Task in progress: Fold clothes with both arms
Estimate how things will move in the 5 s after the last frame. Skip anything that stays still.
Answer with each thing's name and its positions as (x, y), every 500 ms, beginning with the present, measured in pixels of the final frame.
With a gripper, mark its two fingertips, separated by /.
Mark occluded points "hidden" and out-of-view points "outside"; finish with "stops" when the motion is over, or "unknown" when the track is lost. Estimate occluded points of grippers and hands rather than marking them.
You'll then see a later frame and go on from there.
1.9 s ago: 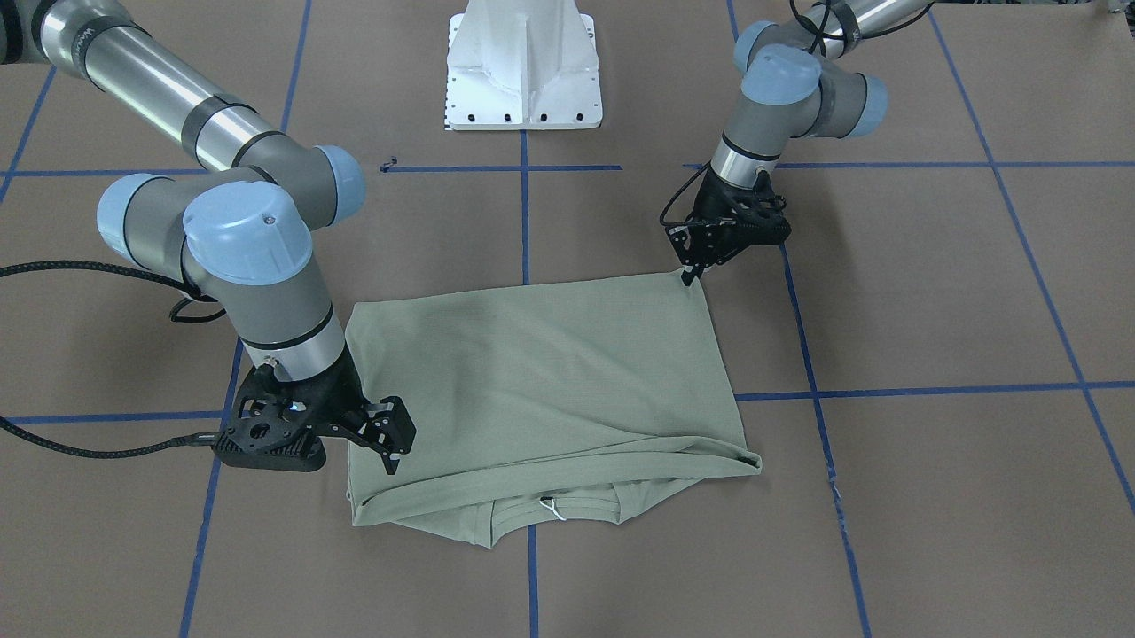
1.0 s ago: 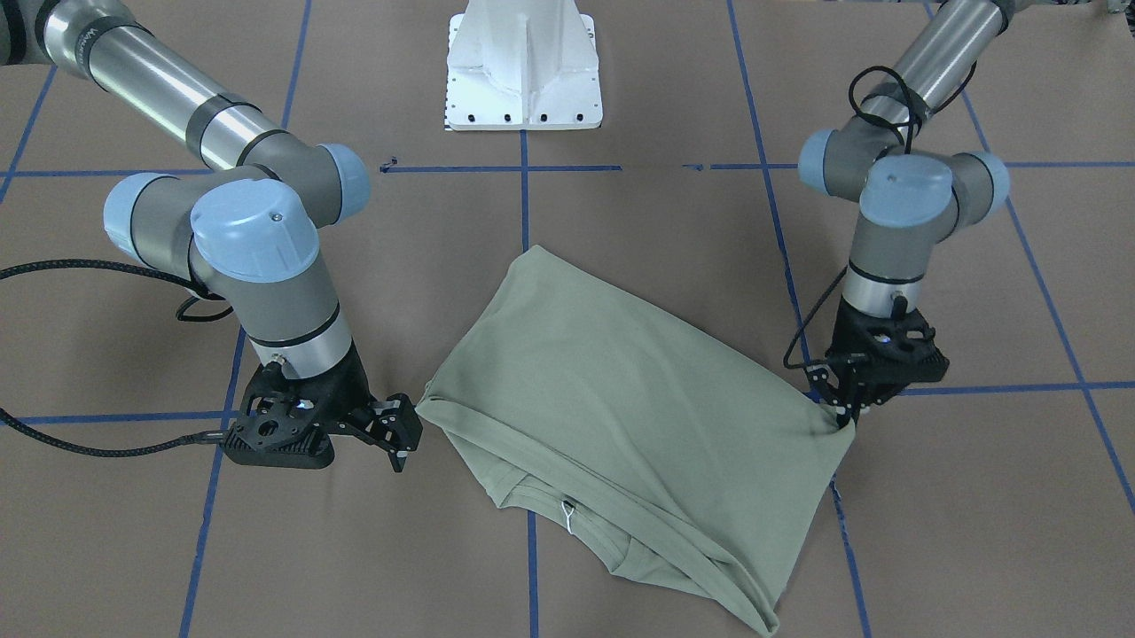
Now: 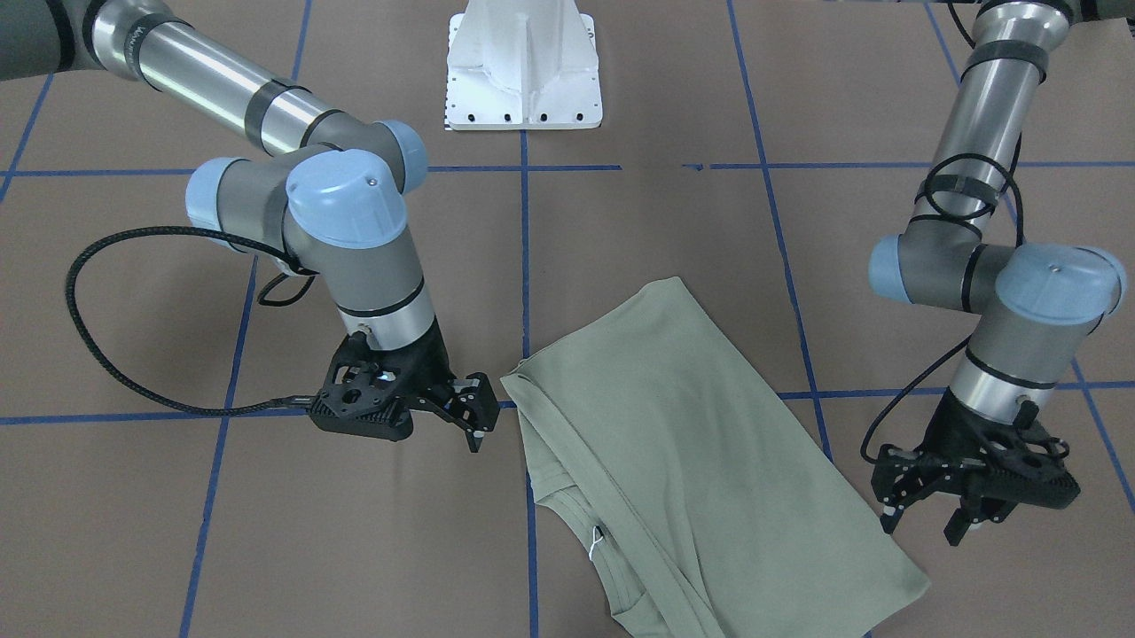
green T-shirt: (699, 478) (699, 478) (699, 478) (699, 478) (699, 478) (699, 478) (693, 476) (682, 471) (670, 466) (637, 448) (574, 412)
robot's left gripper: (943, 541)/(890, 530) (955, 468)/(882, 450) (956, 461)/(885, 445) (956, 458)/(886, 443) (954, 458)/(884, 442) stops
robot's right gripper: (475, 449)/(401, 439) (574, 472)/(504, 455) (577, 477)/(521, 469) (564, 477)/(518, 473) (564, 472)/(521, 468) (559, 472)/(521, 469) (555, 471)/(523, 469) (541, 469)/(541, 469) (505, 419)/(504, 419) (442, 323)/(442, 323) (391, 252)/(391, 252)

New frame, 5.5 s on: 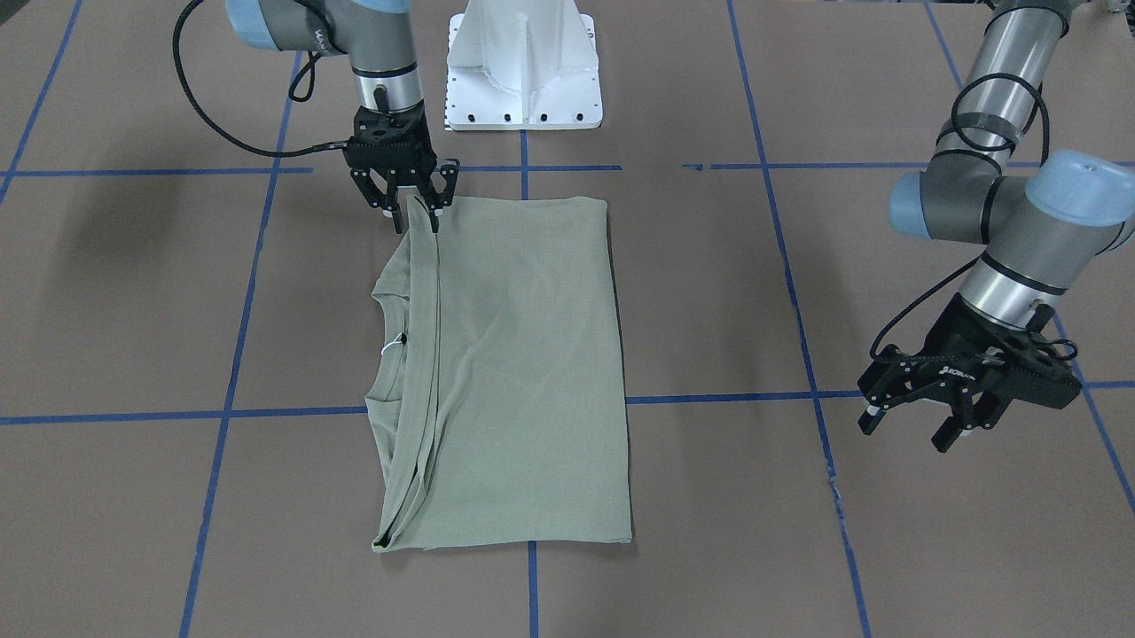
green T-shirt: (507, 374) (507, 374) (507, 374) (507, 374) (507, 374) (506, 373) (505, 373) (498, 366) (486, 354) stops
robot's left gripper: (934, 449)/(865, 432) (928, 447)/(860, 430) (923, 446)/(855, 428) (918, 444)/(850, 427) (915, 443)/(848, 426) (913, 443)/(846, 425) (909, 441)/(843, 424) (905, 440)/(839, 423) (901, 438)/(835, 420) (822, 399)/(762, 382) (674, 276)/(622, 267)
robot's right gripper: (432, 234)/(404, 234) (471, 198)/(413, 207) (463, 196)/(406, 208) (450, 201)/(394, 212) (440, 204)/(407, 211) (431, 207)/(417, 209) (412, 210)/(410, 210) (390, 193)/(388, 193) (415, 181)/(396, 180) (453, 172)/(403, 178) (433, 188)/(390, 192)

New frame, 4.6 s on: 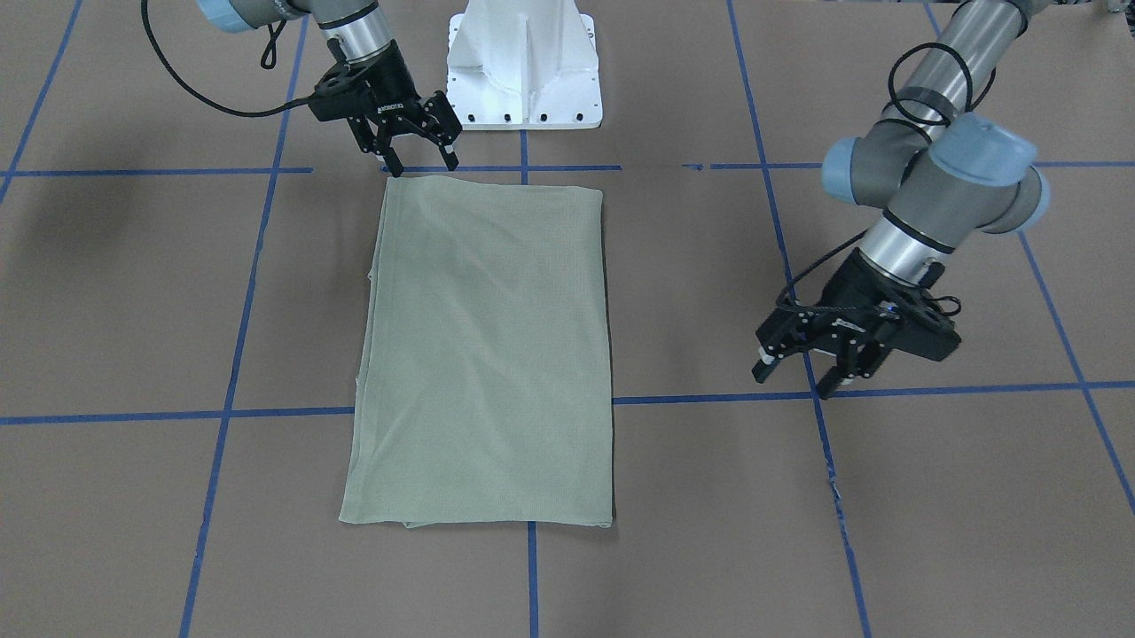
robot's left gripper: (800, 386)/(742, 370) (662, 260)/(611, 252) (615, 210)/(578, 209) (609, 205)/(577, 206) (606, 200)/(573, 201) (598, 194)/(566, 194) (596, 195)/(567, 196) (600, 200)/(569, 201) stops
robot's right gripper: (452, 172)/(402, 179) (430, 191)/(387, 194) (426, 212)/(380, 210) stops

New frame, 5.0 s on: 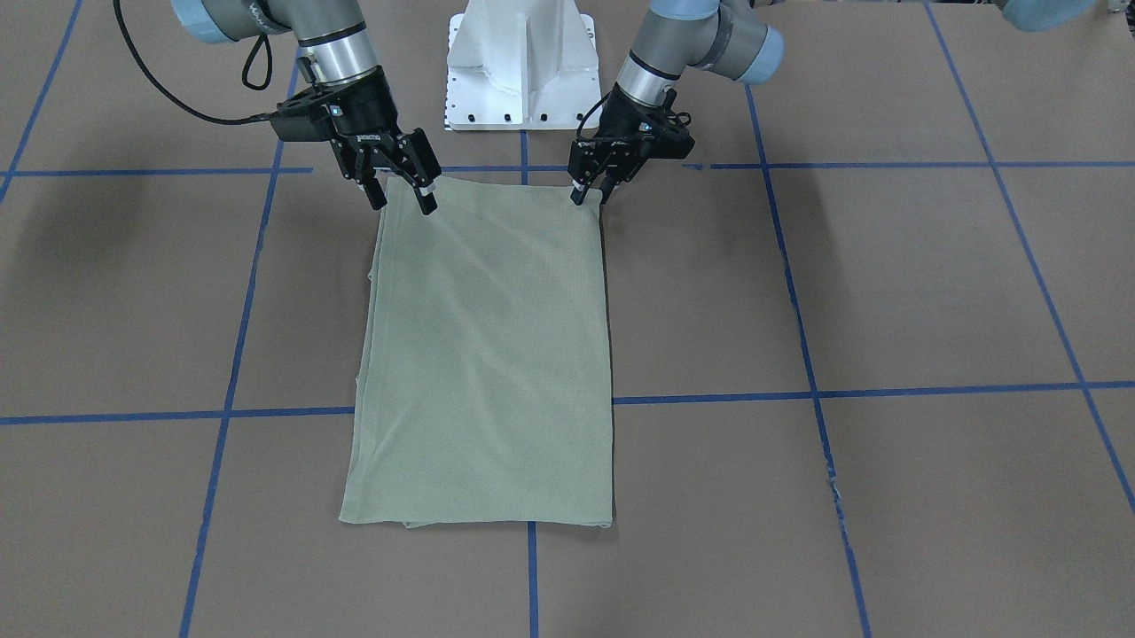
green T-shirt: (486, 354) (486, 354) (486, 354) (486, 354) (486, 354) (486, 354) (486, 354) (491, 318) (496, 279) (501, 239) (503, 257)
robot's left gripper: (601, 202)/(574, 203) (586, 203)/(584, 203) (584, 202)/(582, 202) (584, 202)/(582, 202) (584, 202)/(582, 202) (585, 202)/(583, 202) (585, 202)/(583, 202) (583, 200)/(581, 200) (579, 180)/(577, 179) (590, 82)/(588, 82) (592, 90)/(589, 89)
robot's right gripper: (430, 216)/(384, 211) (430, 219)/(385, 213) (438, 214)/(398, 199) (453, 203)/(415, 188) (453, 203)/(414, 187) (455, 205)/(419, 190) (448, 207)/(428, 199) (449, 207)/(437, 202) (450, 190)/(446, 189) (447, 90)/(443, 89) (454, 97)/(450, 96)

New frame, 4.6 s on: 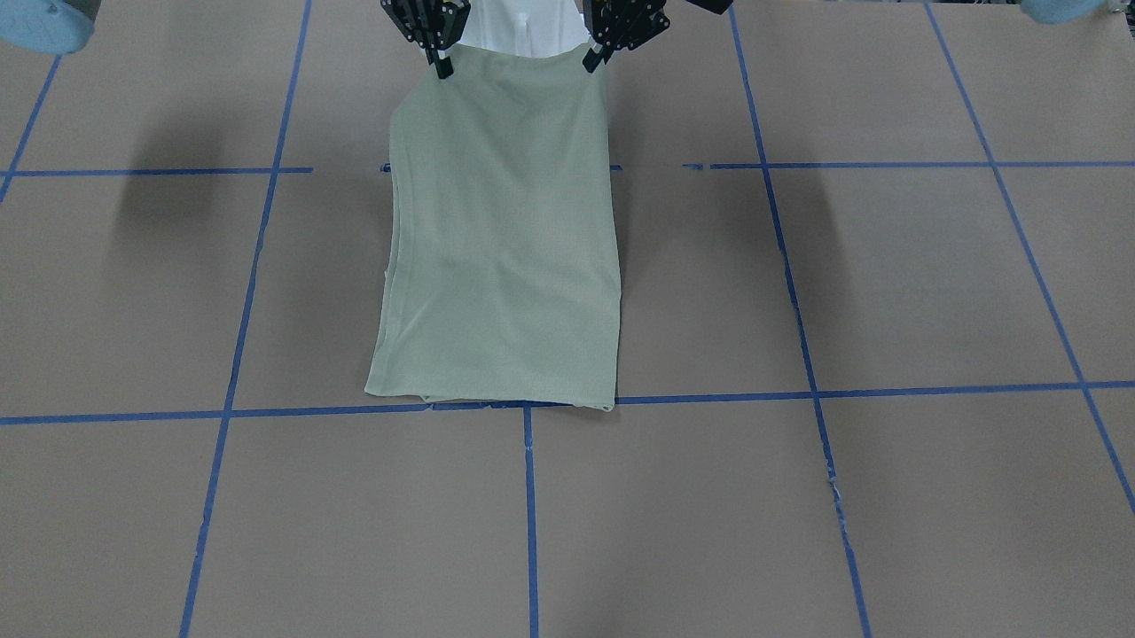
green T-shirt: (502, 234) (504, 260) (505, 286) (505, 291) (504, 296) stops
robot's left gripper: (592, 72)/(590, 71) (590, 103)/(588, 102) (590, 205)/(587, 204) (596, 275)/(594, 275) (600, 308)/(597, 309) (600, 315)/(597, 315) (616, 316)/(594, 315) (667, 309)/(606, 304) stops
robot's right gripper: (446, 79)/(443, 78) (457, 109)/(453, 108) (464, 217)/(460, 216) (446, 262)/(442, 261) (451, 296)/(447, 294) (442, 309)/(438, 307) (445, 316)/(428, 309) (494, 282)/(436, 269) (509, 269)/(448, 267) (503, 295)/(442, 291) (466, 367)/(401, 359)

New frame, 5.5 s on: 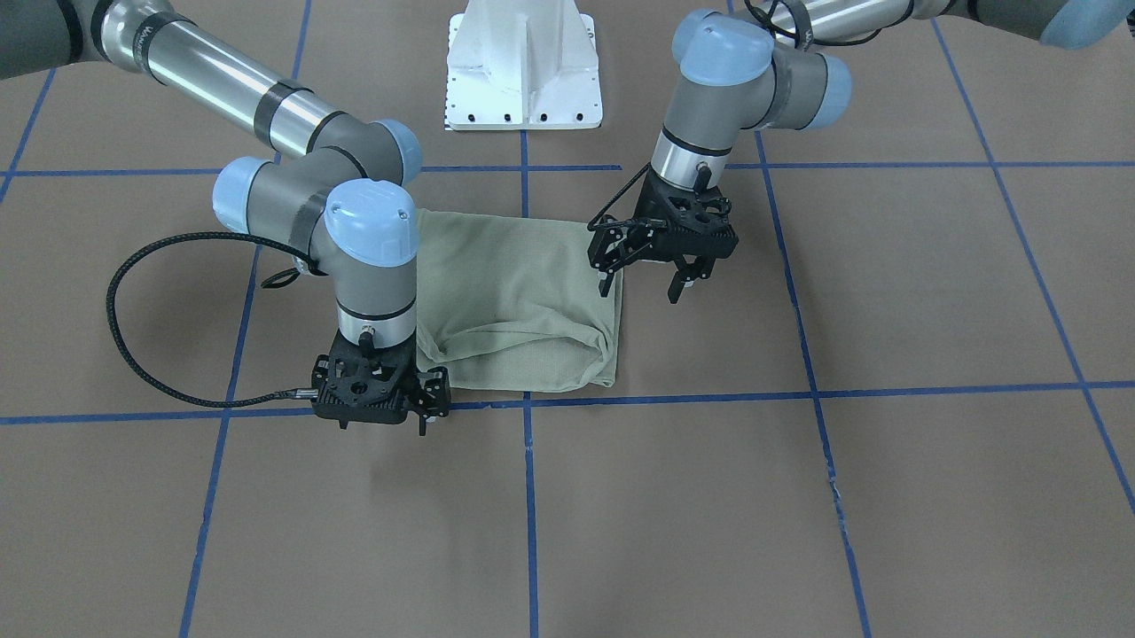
robot's left gripper: (668, 301)/(605, 295) (649, 314)/(589, 311) (643, 324)/(584, 322) (667, 371)/(606, 375) (711, 414)/(647, 420) (800, 389)/(725, 385) (1003, 362)/(914, 347) outside outside outside outside
robot's right gripper: (421, 432)/(349, 426) (435, 412)/(361, 410) (433, 410)/(360, 408) (432, 410)/(359, 408) (427, 409)/(354, 409) (332, 420)/(255, 427) (63, 417)/outside outside outside outside outside

